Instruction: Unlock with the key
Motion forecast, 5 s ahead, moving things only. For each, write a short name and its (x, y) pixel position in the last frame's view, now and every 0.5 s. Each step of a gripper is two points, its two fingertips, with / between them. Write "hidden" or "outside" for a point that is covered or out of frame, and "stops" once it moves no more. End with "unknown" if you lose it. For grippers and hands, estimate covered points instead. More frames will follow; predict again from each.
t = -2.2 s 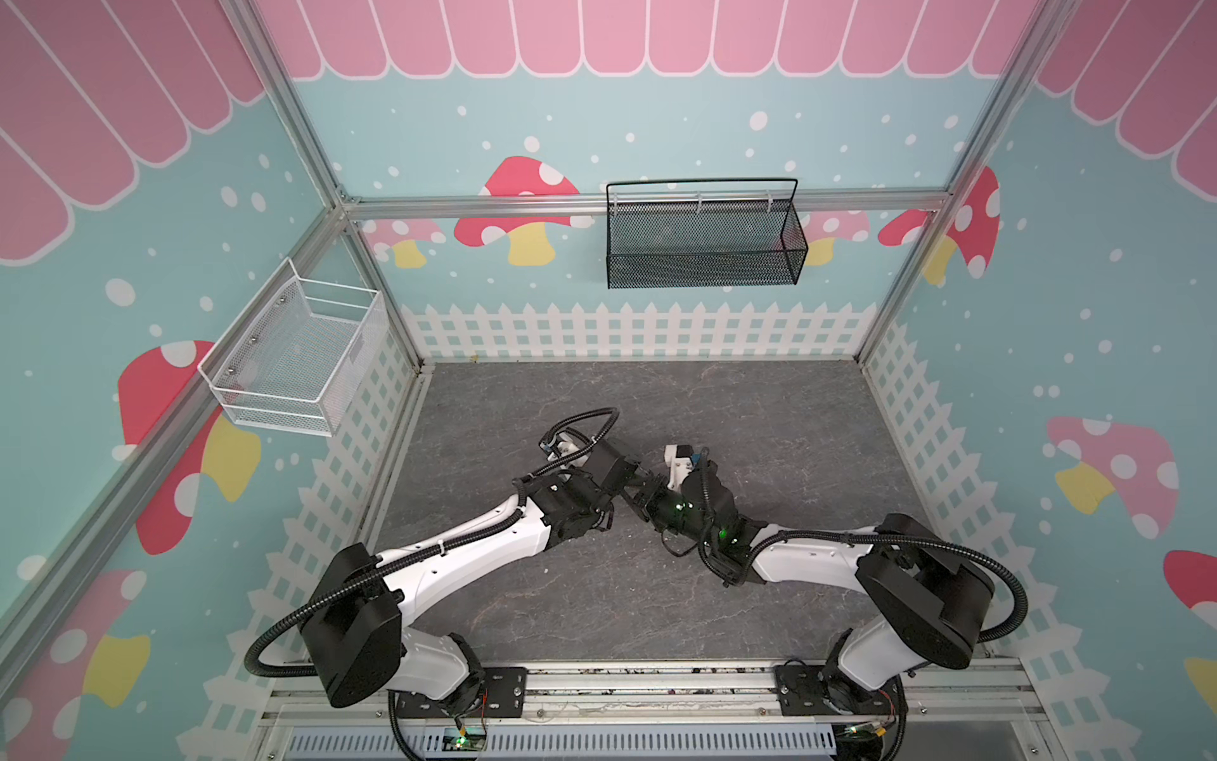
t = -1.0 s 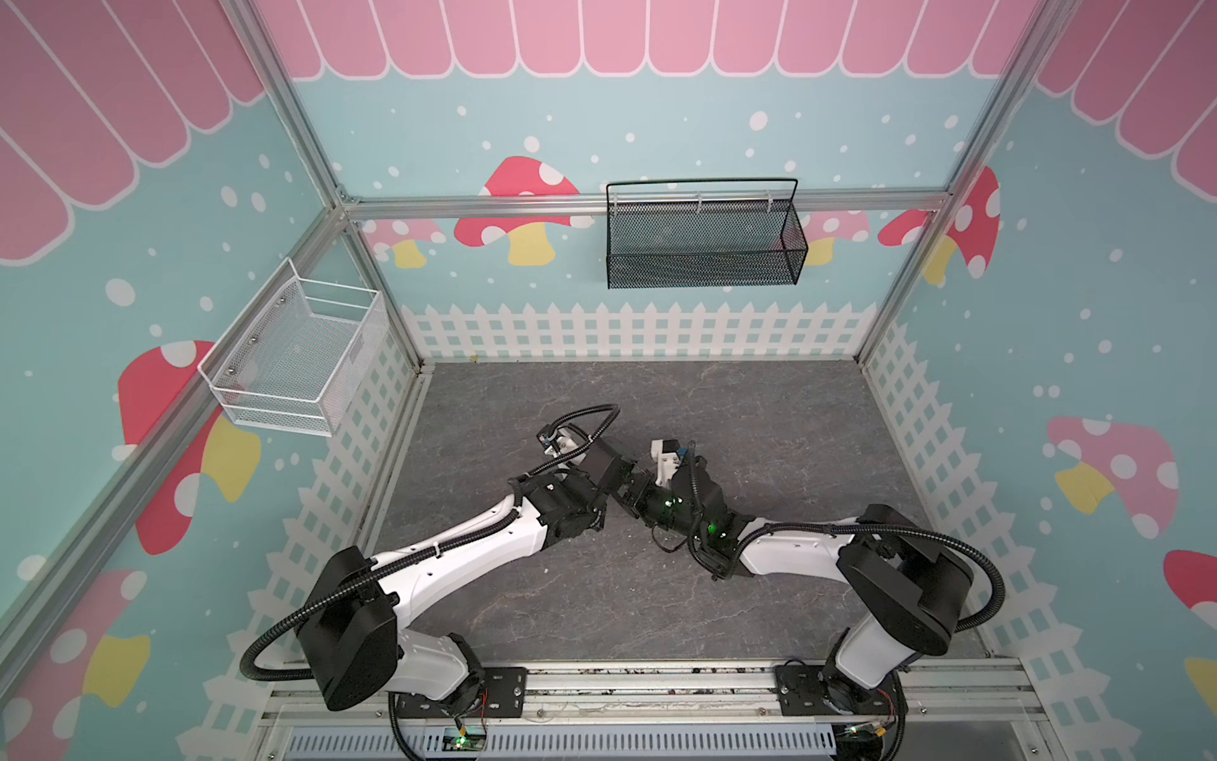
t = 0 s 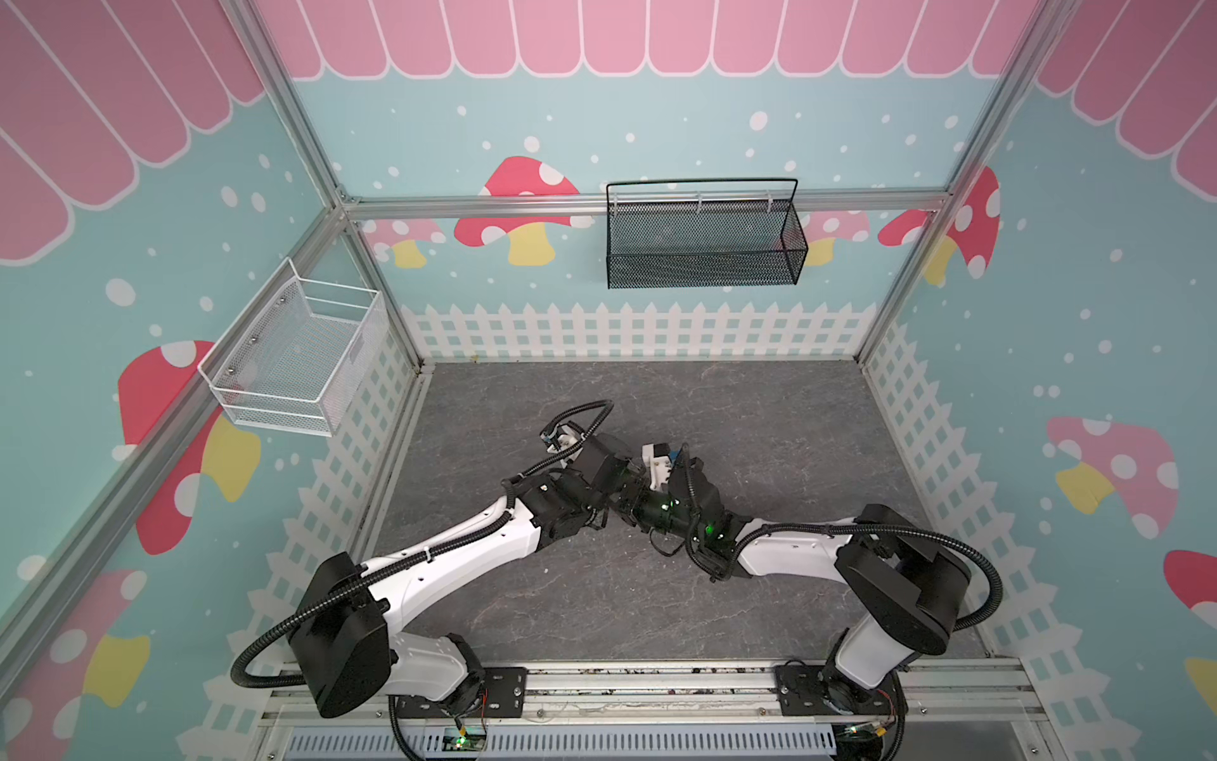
robot's right gripper: (596, 485)/(598, 489) (609, 489)/(614, 495) (642, 480)/(647, 482) (636, 483)/(639, 483) (631, 483)/(633, 484) (630, 483)/(630, 483) (628, 476)/(628, 476) (635, 475)/(638, 475) (633, 480)/(637, 481) (629, 471)/(632, 473) (629, 472)/(629, 472)

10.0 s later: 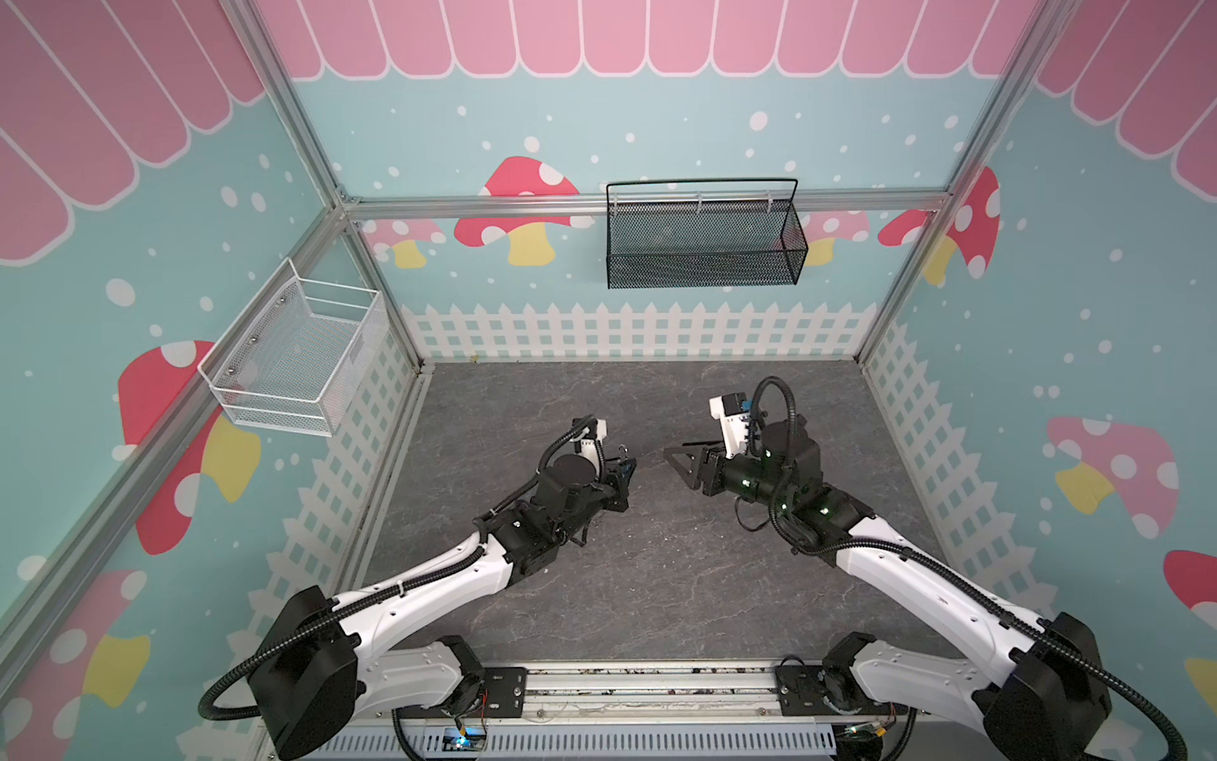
small blue padlock: (629, 457) (645, 459) (658, 460) (659, 460) (653, 459) hidden hidden hidden hidden hidden (550, 523)
robot's left gripper: (625, 461)/(632, 461) (649, 461)/(656, 466) (650, 459)/(657, 464) (650, 459)/(657, 465) (650, 456)/(657, 462) (608, 460)/(616, 462) (543, 515)/(550, 513) (543, 522)/(551, 520) (536, 527)/(556, 522) (531, 502)/(553, 494) (526, 502)/(548, 494)
robot's right gripper: (665, 451)/(681, 449) (651, 442)/(674, 434) (648, 443)/(675, 433) (657, 443)/(685, 432) (665, 448)/(693, 435) (667, 437)/(709, 425) (644, 435)/(678, 430) (640, 434)/(673, 430) (632, 428)/(663, 425) (636, 447)/(664, 440) (598, 506)/(638, 497)

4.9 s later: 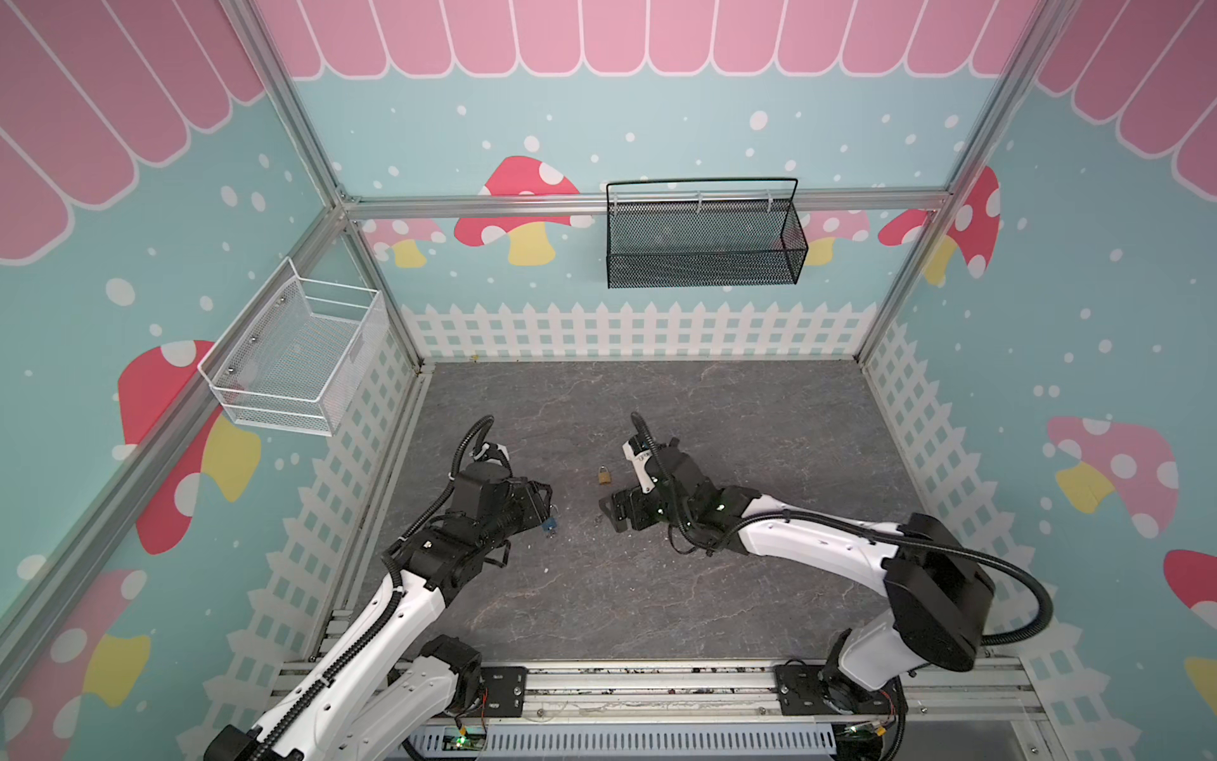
robot's right gripper: (602, 497)/(641, 489) (584, 512)/(626, 503) (589, 515)/(631, 505) (616, 526)/(657, 512) (595, 518)/(620, 508) (597, 523)/(612, 517) (601, 524)/(611, 519) (603, 522)/(609, 520) (606, 522)/(608, 521) (620, 514)/(620, 514) (631, 501)/(631, 501)

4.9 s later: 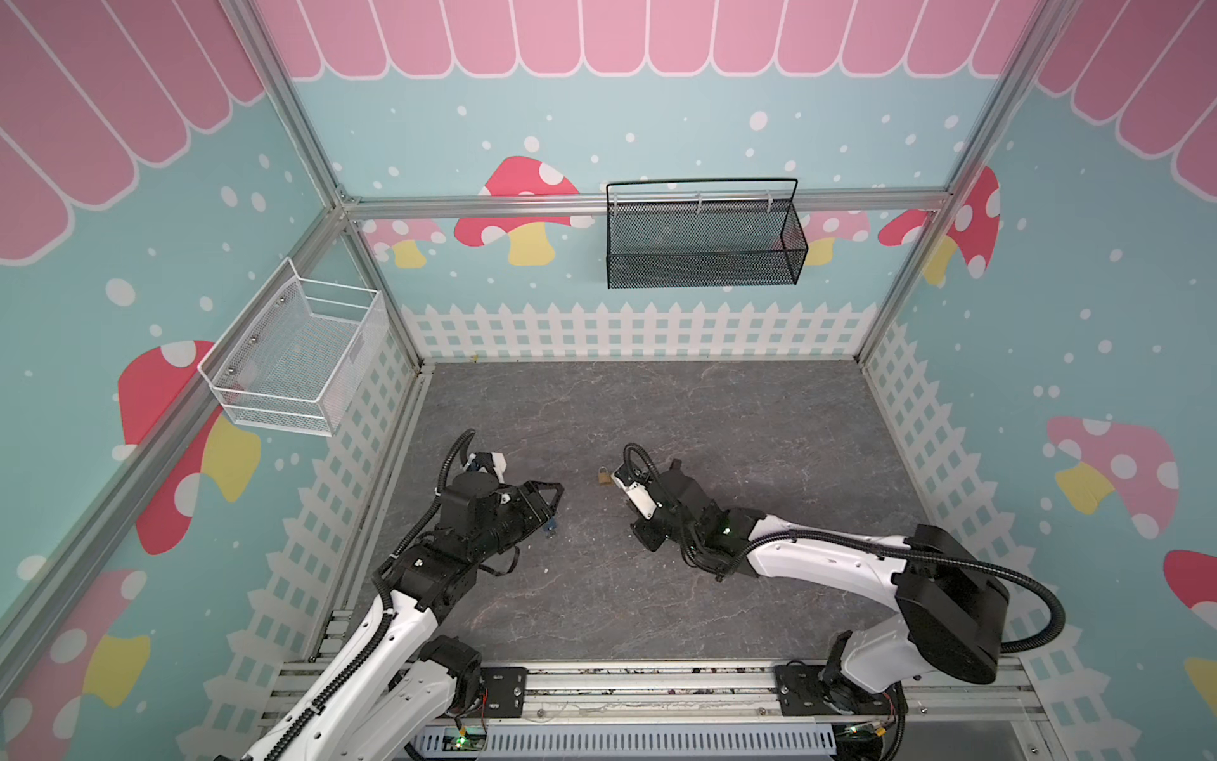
small silver key: hidden hidden hidden hidden hidden (630, 478) (634, 459) stops
robot's left gripper: (544, 502)/(561, 488) (595, 483)/(612, 473) (628, 479)/(640, 474) (627, 473)/(633, 471) (630, 469)/(630, 469) (633, 453)/(633, 453) (638, 434)/(639, 434) stops
robot's right gripper: (628, 502)/(628, 502) (631, 496)/(631, 496) (632, 492)/(632, 492) (629, 492)/(629, 492) (629, 493)/(629, 493) (623, 505)/(639, 481) (643, 467)/(651, 457) (639, 460)/(641, 458) stops

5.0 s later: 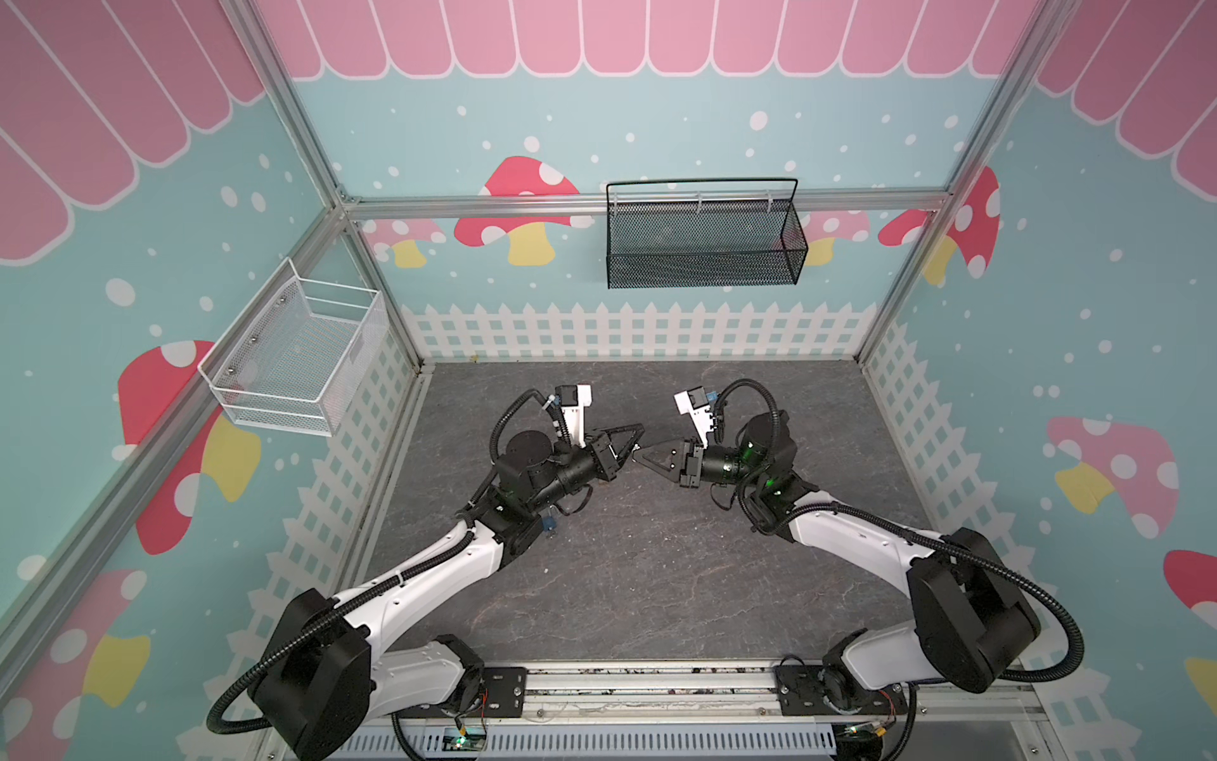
small silver key: (635, 451) (652, 447) (656, 459) (660, 471) (664, 483) stops
robot's left gripper: (642, 429)/(643, 429) (616, 437)/(632, 435) (604, 464)/(629, 459) (598, 482)/(622, 478) (597, 481)/(617, 477) (597, 481)/(615, 478) (598, 477)/(612, 474) (599, 477)/(611, 475) stops
robot's right gripper: (636, 455)/(636, 455) (653, 455)/(653, 455) (667, 475)/(667, 475) (665, 490)/(665, 490) stops

